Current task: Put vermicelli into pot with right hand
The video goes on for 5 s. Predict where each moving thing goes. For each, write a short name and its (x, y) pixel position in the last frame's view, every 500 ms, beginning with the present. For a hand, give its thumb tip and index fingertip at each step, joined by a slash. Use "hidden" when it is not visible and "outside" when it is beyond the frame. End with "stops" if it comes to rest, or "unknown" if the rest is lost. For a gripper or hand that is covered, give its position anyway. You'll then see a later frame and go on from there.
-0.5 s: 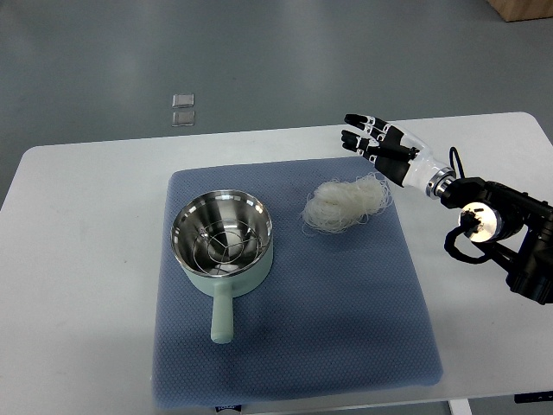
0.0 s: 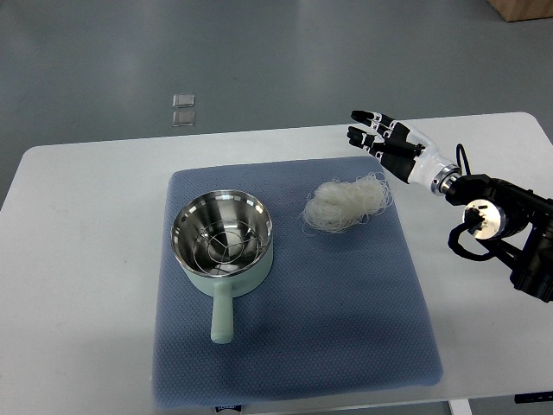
white vermicelli bundle: (346, 204) (346, 204) (346, 204) (346, 204) (344, 204) (341, 200) (336, 178) (331, 157) (300, 98) (200, 154) (194, 221)
black and white robot hand: (349, 137)/(353, 114) (346, 166)/(340, 141) (344, 194)/(328, 168) (347, 216)/(324, 189) (355, 214)/(333, 189) (348, 203)/(331, 184) (340, 176)/(325, 158) (333, 149)/(319, 132) (305, 87)/(285, 69) (204, 139)/(177, 126) (194, 207)/(169, 199)

